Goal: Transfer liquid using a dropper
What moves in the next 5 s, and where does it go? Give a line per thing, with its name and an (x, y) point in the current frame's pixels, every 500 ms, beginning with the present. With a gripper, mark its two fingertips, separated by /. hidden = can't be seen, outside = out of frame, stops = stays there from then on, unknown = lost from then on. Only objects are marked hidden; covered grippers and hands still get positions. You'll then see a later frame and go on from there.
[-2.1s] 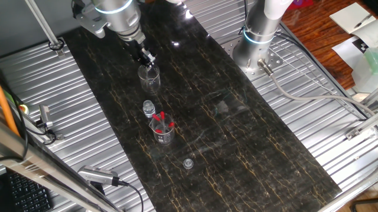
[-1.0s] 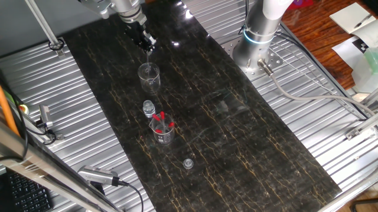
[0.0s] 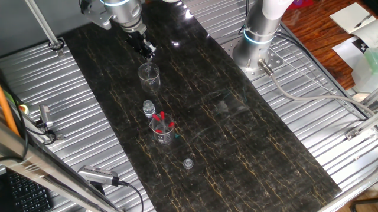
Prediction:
glass dropper with red bulb: (149, 66) (149, 68) (149, 71) (149, 74) (150, 76) stops
gripper: (148, 60)/(147, 59) (149, 63)/(147, 63) (149, 66)/(148, 65) (150, 69)/(149, 68) (151, 71)/(149, 70) stops

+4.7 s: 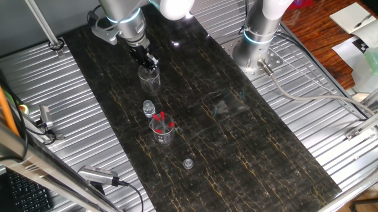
gripper: (151, 72)/(149, 71) (151, 72)/(150, 72) (151, 72)/(149, 72) (151, 73)/(149, 72) (151, 74)/(148, 72) (152, 73)/(148, 71) (153, 66)/(149, 65) (152, 66)/(148, 64) (150, 66)/(147, 65) (153, 65)/(149, 64) (153, 64)/(149, 62)

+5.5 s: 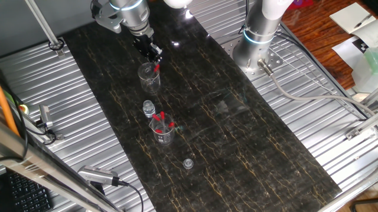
glass dropper with red bulb: (152, 77) (152, 77) (152, 77) (152, 77) (152, 76) (152, 75) (152, 74) (152, 72) (153, 70) (153, 68) (154, 66)

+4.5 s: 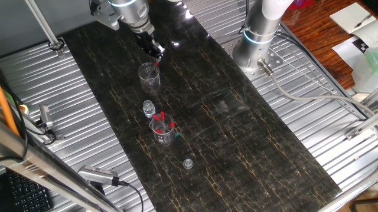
glass dropper with red bulb: (153, 68) (154, 66) (154, 65) (154, 69) (154, 71) (153, 75) (152, 79) (150, 85) (149, 88) stops
gripper: (157, 61)/(157, 60) (158, 58)/(158, 58) (159, 58)/(158, 57) (158, 61)/(158, 61) (159, 63)/(158, 63) (160, 64)/(159, 64) (158, 72)/(157, 71) (156, 79)/(156, 78) stops

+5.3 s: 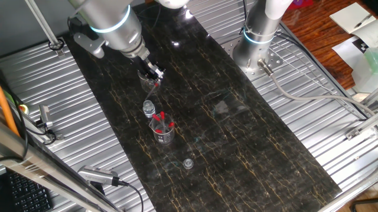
glass dropper with red bulb: (152, 90) (161, 96) (164, 103) (167, 109) (167, 114) (164, 117) (163, 120) (163, 122) (162, 124) (161, 127) (162, 127)
gripper: (158, 81)/(158, 81) (165, 87)/(165, 87) (169, 95)/(169, 94) (172, 101)/(172, 101) (173, 105)/(173, 104) (170, 109)/(170, 108) (169, 112)/(169, 112) (168, 115)/(168, 114) (166, 115)/(166, 115) (165, 117)/(165, 117) (164, 118)/(164, 118)

